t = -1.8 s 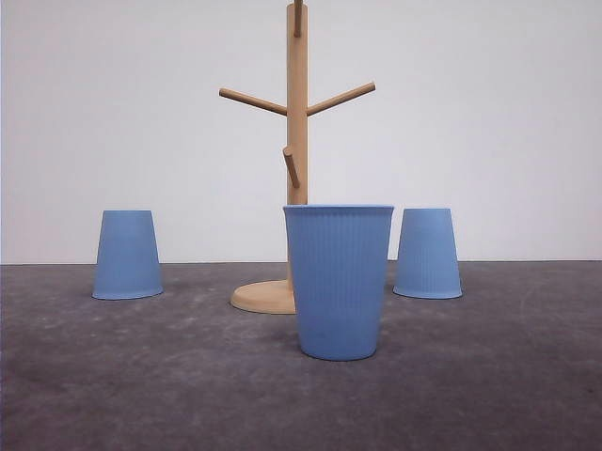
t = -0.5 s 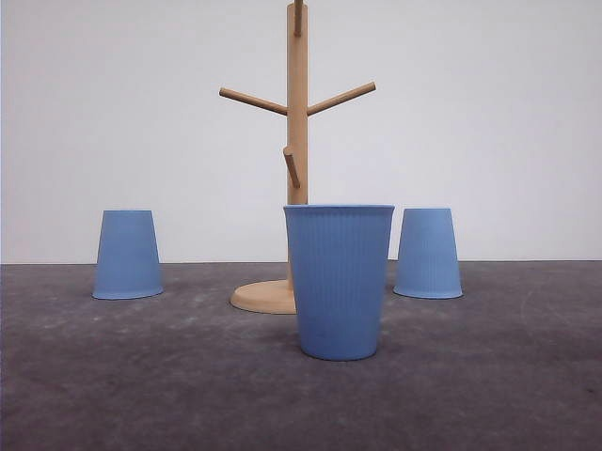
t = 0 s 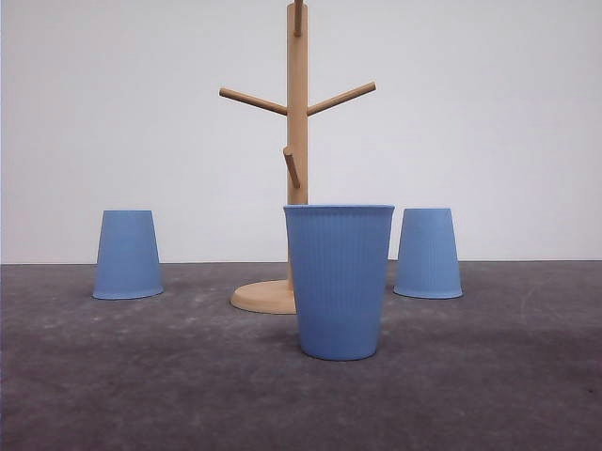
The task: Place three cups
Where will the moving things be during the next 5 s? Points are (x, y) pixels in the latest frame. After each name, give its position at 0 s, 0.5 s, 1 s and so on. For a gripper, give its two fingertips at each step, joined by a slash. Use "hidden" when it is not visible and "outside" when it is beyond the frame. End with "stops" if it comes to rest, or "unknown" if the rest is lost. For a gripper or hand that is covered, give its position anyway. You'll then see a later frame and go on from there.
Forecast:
blue ribbed cup: (128, 256) (128, 256) (128, 256) (128, 256) (128, 256) (128, 256) (128, 256) (128, 256) (128, 256) (128, 256) (135, 244)
robot's left gripper: outside outside outside/(15, 24) (59, 96)/(106, 92) (90, 197)/(140, 191) (101, 216)/(151, 212) (108, 238)/(155, 233) (108, 235)/(155, 232) (116, 233)/(152, 230) (120, 238)/(148, 236) (123, 237)/(145, 235)
robot's right gripper: outside (588, 48)/outside (588, 48)/outside (586, 45)/outside (577, 27)/(600, 37) stops

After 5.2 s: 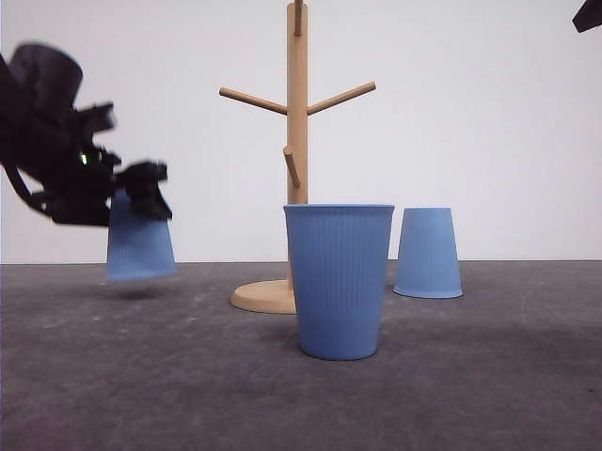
blue ribbed cup: (139, 237) (135, 171) (130, 104) (149, 85) (174, 78) (187, 77) (213, 101) (217, 105) (226, 108) (229, 113) (232, 118)
robot's left gripper: (134, 224)/(155, 221) (114, 120)/(135, 109) (117, 86)/(134, 65) (130, 46)/(145, 22) (151, 70)/(165, 48) (168, 65)/(180, 42) (195, 97)/(208, 74) (199, 99)/(212, 78) (206, 105)/(222, 79) (206, 116)/(232, 74) (188, 104)/(213, 57)

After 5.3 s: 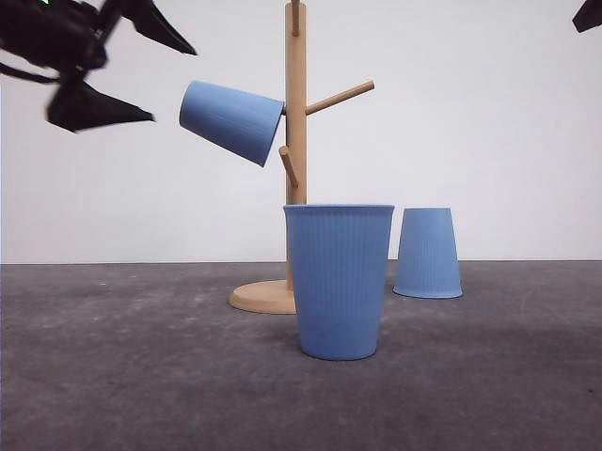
blue ribbed cup: (428, 254) (428, 254) (428, 254) (428, 254) (428, 254) (428, 254) (437, 232) (471, 162) (495, 86) (453, 80) (411, 74)
robot's left gripper: (157, 105)/(187, 60) (21, 83)/(55, 65) outside stops
robot's right gripper: (576, 26)/(600, 37) (581, 35)/outside (561, 98)/(596, 115) (424, 152)/(471, 156) (400, 202)/(446, 203) (406, 243)/(443, 247) (410, 238)/(437, 241) (440, 157)/(470, 166) (492, 26)/(519, 53) (459, 17)/(475, 54) (406, 40)/(420, 73)

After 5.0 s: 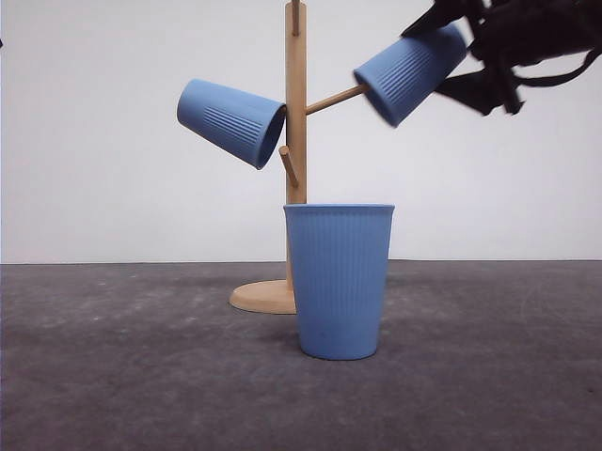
blue ribbed cup: (411, 74) (360, 101) (360, 109) (360, 114) (360, 116) (360, 116) (360, 116) (360, 116) (360, 116) hidden hidden
blue ribbed cup: (339, 279) (339, 279) (339, 279) (339, 279) (339, 279) (339, 279) (339, 279) (345, 276) (352, 210) (348, 85) hidden
robot's right gripper: (406, 40)/(420, 73) (358, 69)/(374, 101) (351, 72)/(375, 114) (370, 67)/(396, 115) (457, 53)/(499, 93) (466, 113)/(526, 158) (392, 164)/(450, 191) (388, 246)/(415, 253) (385, 218)/(385, 218) (374, 62)/(374, 62) outside

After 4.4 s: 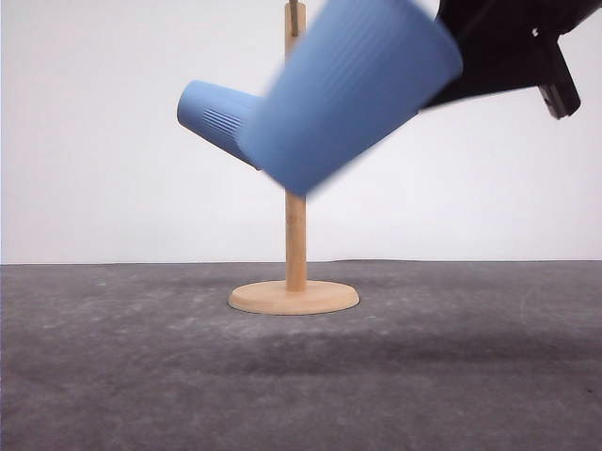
blue ribbed cup: (348, 85) hidden hidden hidden hidden hidden hidden hidden hidden hidden (136, 28)
robot's left gripper: outside outside outside outside outside outside outside outside outside outside (81, 73)/outside
robot's right gripper: (392, 107)/(392, 107) outside outside outside outside outside outside outside outside outside outside/(440, 10)

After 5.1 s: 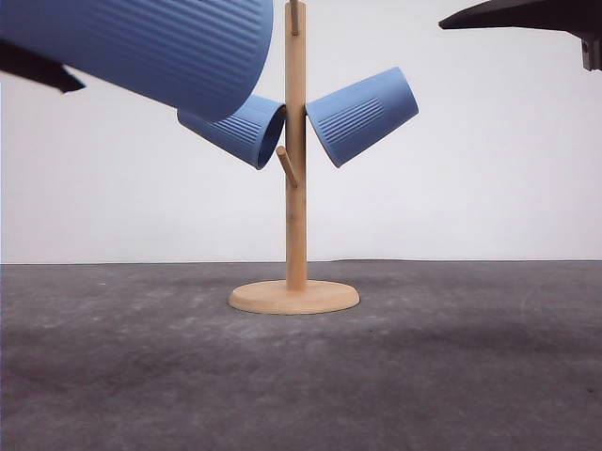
blue ribbed cup: (136, 28) (216, 77) (240, 152) (254, 165) (270, 179) (282, 187) stops
robot's left gripper: (97, 62)/outside (190, 106)/(237, 65) (216, 171)/(262, 150) (242, 188)/(284, 168) (242, 195)/(287, 174) (243, 197)/(305, 163) (158, 80)/(212, 51) (0, 106)/(52, 76) outside outside outside
robot's right gripper: outside/(440, 9) outside/(445, 20) outside/(447, 24) outside/(451, 30) outside/(452, 30) outside/(455, 34) (453, 20)/(469, 64) (554, 136)/(581, 151) (574, 146)/(576, 147) stops

